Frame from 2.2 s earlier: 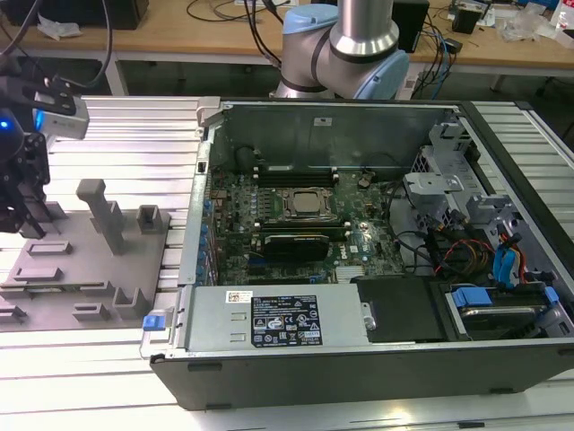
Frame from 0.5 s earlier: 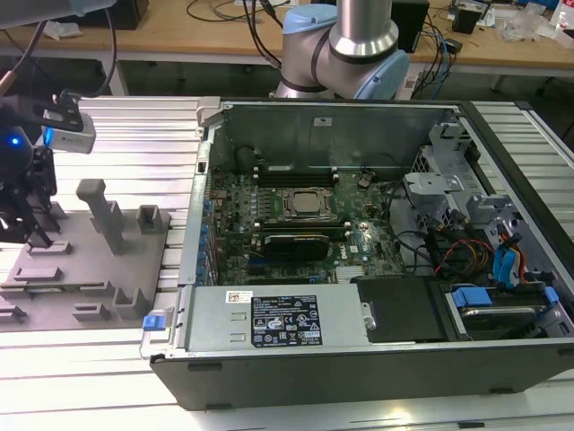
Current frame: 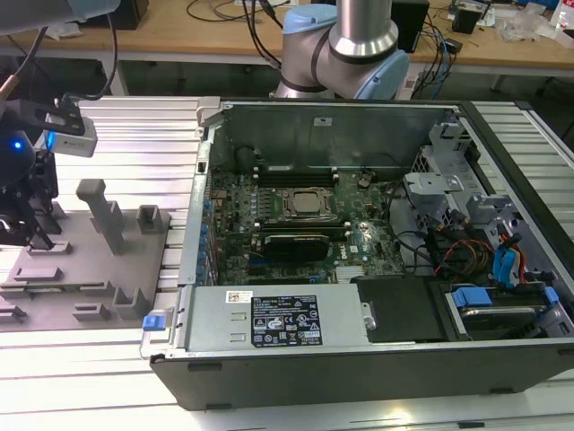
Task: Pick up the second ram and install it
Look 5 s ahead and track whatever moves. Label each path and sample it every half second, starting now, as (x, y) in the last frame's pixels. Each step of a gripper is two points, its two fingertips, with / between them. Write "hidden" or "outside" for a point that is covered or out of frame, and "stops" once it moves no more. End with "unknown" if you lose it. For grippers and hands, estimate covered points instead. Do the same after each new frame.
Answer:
black two-finger gripper: (50, 249)/(58, 233) (52, 251)/(60, 234) (54, 253)/(62, 237) (56, 255)/(64, 239) (57, 257)/(65, 241) (59, 259)/(67, 243) (60, 261)/(68, 245) (60, 265)/(68, 248) (57, 269)/(65, 252) (53, 274)/(61, 257) (54, 275)/(62, 258)

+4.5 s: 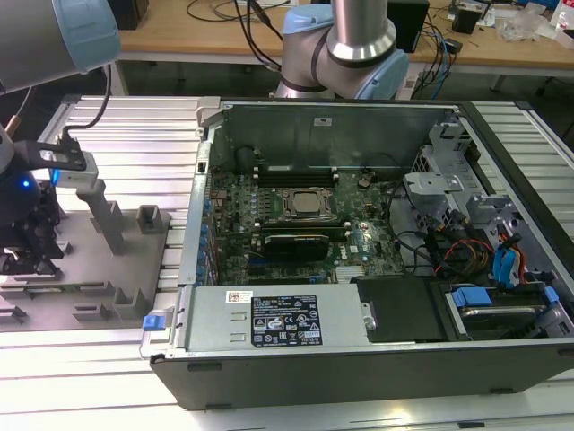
black two-finger gripper: (53, 274)/(61, 257) (54, 275)/(62, 258) (55, 276)/(63, 260) (56, 278)/(65, 262) (55, 281)/(63, 265) (53, 287)/(61, 270) (54, 293)/(63, 277) (57, 295)/(65, 279) (59, 296)/(66, 281) (60, 293)/(65, 283) (61, 291)/(64, 285)

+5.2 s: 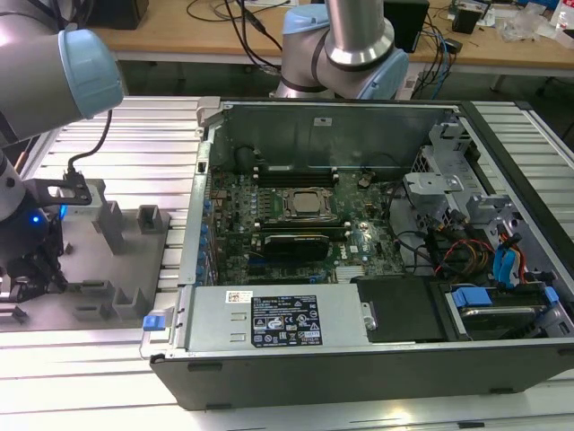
green RAM stick: (54, 289) (51, 285) (49, 282) (46, 278) (44, 274) (41, 271) (39, 269) (37, 266) (34, 262) (30, 258) (27, 254)
black two-finger gripper: (62, 290)/(64, 286) (59, 286)/(61, 283) (57, 283)/(58, 279) (54, 279)/(56, 275) (51, 275)/(53, 272) (49, 272)/(50, 268) (47, 269)/(48, 266) (44, 266)/(46, 262) (41, 262)/(43, 259) (37, 258)/(39, 254) (34, 254)/(36, 250)

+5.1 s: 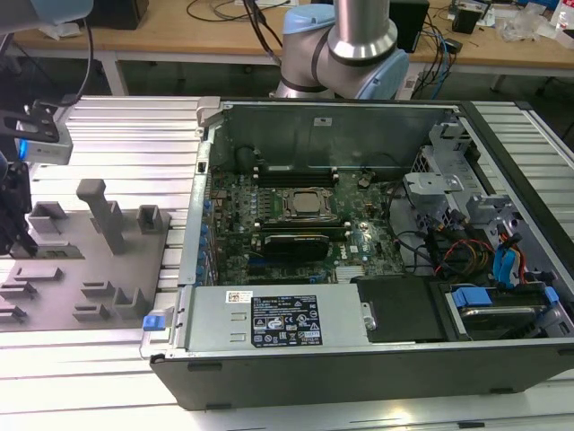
green RAM stick: (27, 253) (23, 248) (20, 243) (16, 239) (13, 236) (9, 229) (5, 224) (3, 217) (2, 200) (1, 183) (1, 166)
black two-finger gripper: (33, 253)/(35, 250) (29, 248)/(30, 244) (25, 243)/(27, 240) (22, 239)/(23, 235) (19, 236)/(20, 232) (13, 229)/(15, 226) (9, 224)/(10, 220) (5, 219)/(7, 215) outside outside outside

